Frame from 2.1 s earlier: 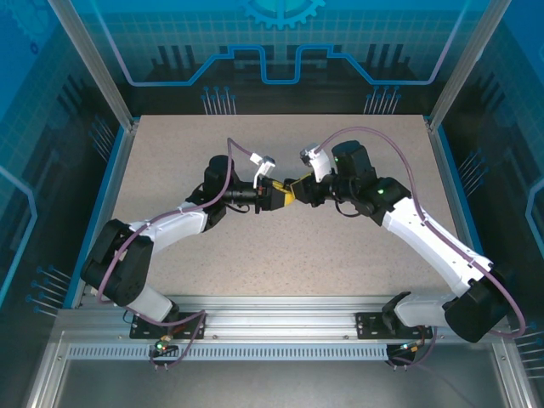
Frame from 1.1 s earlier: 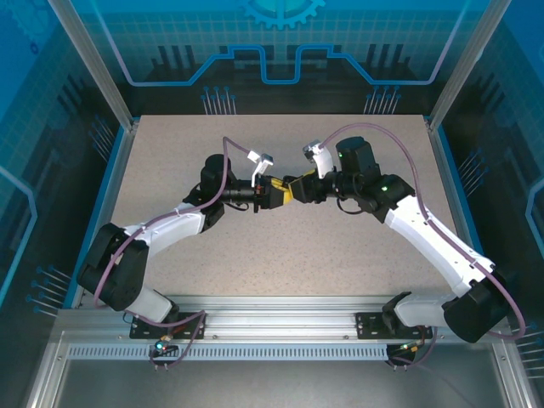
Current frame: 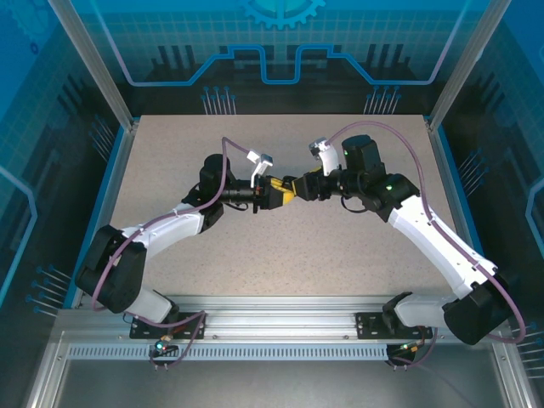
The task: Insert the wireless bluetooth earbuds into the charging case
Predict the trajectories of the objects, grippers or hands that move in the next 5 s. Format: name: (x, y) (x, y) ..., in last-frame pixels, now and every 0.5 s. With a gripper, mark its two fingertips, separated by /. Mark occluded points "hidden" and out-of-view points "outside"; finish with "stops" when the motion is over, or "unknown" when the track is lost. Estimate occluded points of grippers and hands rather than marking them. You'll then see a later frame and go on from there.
robot's right gripper: (294, 184)/(305, 177) (296, 184)/(308, 178) (296, 187)/(307, 180) (294, 189)/(304, 182) (295, 192)/(305, 184) (300, 190)/(310, 181) (297, 189)/(307, 180) (302, 184)/(310, 177) (313, 180)/(319, 176) (305, 182)/(310, 179) (302, 182)/(308, 178)

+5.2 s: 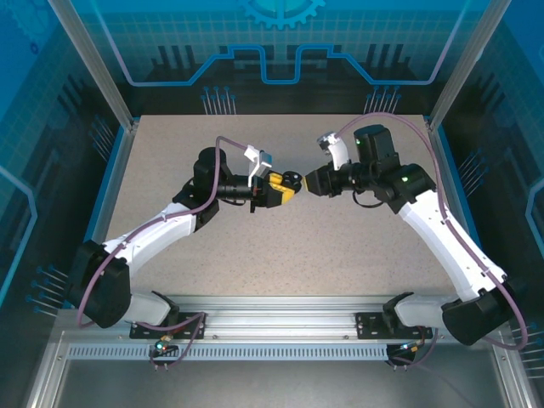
black charging case: (292, 182) (294, 187) (299, 188) (299, 185) (293, 191) (286, 204) stops
robot's left gripper: (293, 188)/(293, 192) (296, 195)/(295, 200) (301, 195)/(301, 200) (300, 183)/(302, 186) (292, 197)/(295, 197) (286, 211)/(290, 210) (276, 209)/(294, 205) (251, 195)/(277, 194) (196, 198)/(226, 198) (191, 198)/(219, 203) (183, 195)/(210, 196)
robot's right gripper: (305, 180)/(311, 176) (308, 175)/(315, 173) (301, 178)/(306, 175) (319, 173)/(329, 171) (325, 176)/(336, 174) (328, 178)/(339, 176) (329, 179)/(340, 177) (347, 188)/(364, 186) (368, 202)/(392, 203) (360, 197)/(383, 195) (353, 192)/(376, 189)

